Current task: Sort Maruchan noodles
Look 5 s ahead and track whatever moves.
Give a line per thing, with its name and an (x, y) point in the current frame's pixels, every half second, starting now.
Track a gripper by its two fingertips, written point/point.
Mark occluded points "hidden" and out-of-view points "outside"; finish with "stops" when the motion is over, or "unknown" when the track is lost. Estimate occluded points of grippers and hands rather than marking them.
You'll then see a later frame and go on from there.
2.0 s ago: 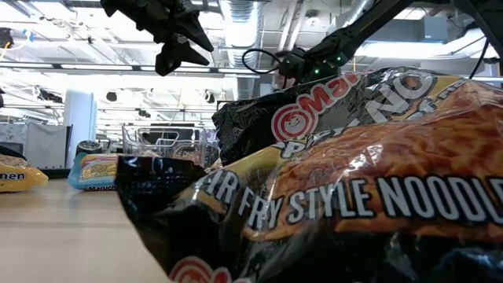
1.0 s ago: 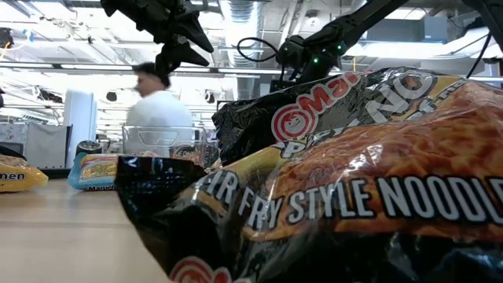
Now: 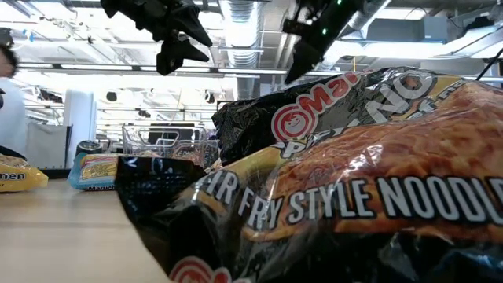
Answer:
robot's left gripper: (208, 57)/(210, 44) (203, 31)/(202, 13) outside outside outside outside outside outside outside outside outside
robot's right gripper: (284, 83)/(287, 81) (277, 46)/(281, 51) (272, 6)/(276, 20) outside outside outside/(251, 32) (275, 81)/(274, 104) (271, 120)/(273, 135) (269, 114)/(271, 132) (263, 115)/(266, 132) (259, 138)/(262, 155)

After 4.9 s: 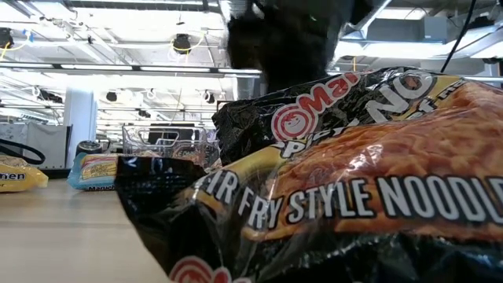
black Maruchan stir fry noodle packet: (255, 173) (253, 175) (245, 175) (248, 160) (246, 118) (243, 78) (244, 52) (241, 40) (250, 43) (246, 40) (239, 35)
robot's left gripper: outside outside outside outside outside (173, 11)/outside (195, 27)/(199, 7) (206, 18)/outside (211, 23)/(212, 2) (209, 19)/outside (211, 13)/outside
robot's right gripper: (261, 142)/(264, 157) (268, 165)/(272, 177) (273, 179)/(274, 181) (254, 137)/(254, 138) (246, 95)/(246, 95) (238, 60)/(238, 61) (236, 34)/(236, 34) (233, 20)/(233, 21) (239, 22)/(239, 23) (236, 15)/(236, 15) (227, 8)/(227, 8)

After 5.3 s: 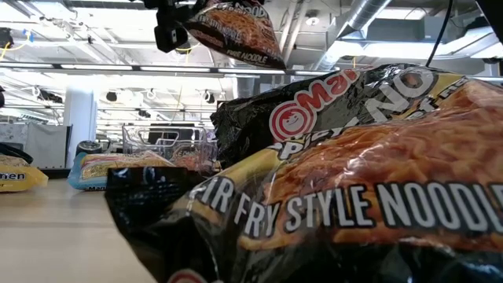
black Maruchan stir fry noodle packet: (235, 32) (232, 21) (228, 9) (225, 3) (220, 20) (202, 28) (201, 46) (201, 68) (188, 100) (172, 134) (162, 154)
robot's left gripper: (209, 17)/outside (204, 7)/outside (207, 3)/outside outside outside (194, 4)/(194, 4) (197, 26)/(197, 26) (196, 47)/(196, 47) (180, 90)/(180, 90) (186, 97)/(186, 97) (190, 100)/(195, 94)
robot's right gripper: (227, 5)/(227, 5) outside outside outside outside outside outside (273, 10)/(272, 14) (275, 19)/(275, 22) (273, 20)/(274, 24) (276, 25)/(279, 30)

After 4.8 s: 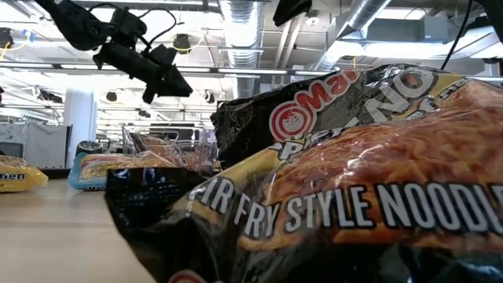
black Maruchan stir fry noodle packet: (162, 154) (162, 154) (162, 154) (162, 154) (162, 154) (162, 154) (162, 154) (164, 154) (165, 153) (173, 145) (185, 141)
robot's left gripper: (189, 94)/(191, 91) (185, 108)/(192, 101) (175, 115)/(181, 108) (163, 124)/(171, 119) (161, 129)/(170, 124) (158, 135)/(168, 130) (158, 142)/(168, 137) (163, 147)/(170, 143) (168, 146)/(169, 146) (175, 132)/(175, 132) (184, 121)/(184, 121)

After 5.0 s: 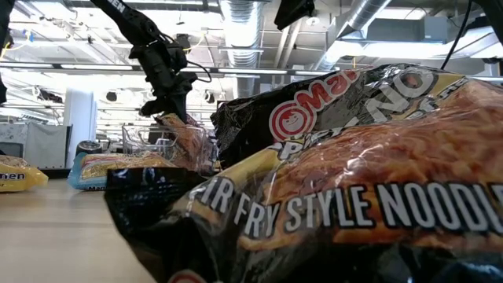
black Maruchan stir fry noodle packet: (185, 141) (189, 146) (189, 156) stops
robot's left gripper: (184, 121)/(184, 121) (189, 128)/(189, 128) (186, 143)/(186, 143) (186, 141)/(187, 141) (178, 146)/(185, 140) (180, 138)/(186, 132) (202, 93)/(204, 83) (199, 36)/(200, 25) (190, 26)/(191, 13) (188, 14)/outside (188, 12)/outside
robot's right gripper: (275, 25)/(279, 31) (274, 23)/(278, 29) (274, 23)/(278, 29) (273, 21)/(276, 27) (272, 18)/(275, 24) (271, 17)/(275, 24) (282, 17)/(283, 24) (304, 10)/(302, 24) (331, 14)/(324, 35) (421, 44)/(409, 66) (461, 100)/(453, 110)

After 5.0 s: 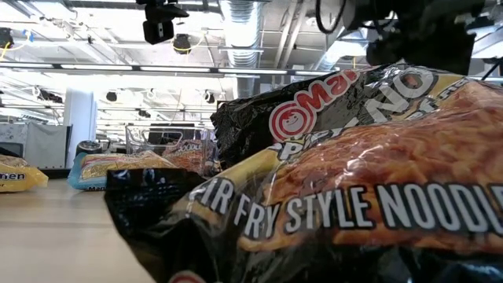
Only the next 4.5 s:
yellow Maruchan ramen packet: hidden hidden hidden hidden hidden hidden hidden (350, 67) (296, 59) (270, 62)
robot's left gripper: (188, 12)/outside (188, 13)/outside (188, 13)/outside (189, 13)/outside (188, 13)/outside (187, 14)/outside (182, 17)/(183, 1) (183, 17)/(183, 0) (185, 19)/(185, 3) (187, 33)/(189, 20)
robot's right gripper: (461, 100)/(453, 110) (501, 140)/(487, 142) outside/(501, 174) outside (501, 157)/(501, 157) outside (444, 85)/(444, 85) (355, 69)/(355, 69) (301, 57)/(301, 57) (273, 54)/(273, 54)

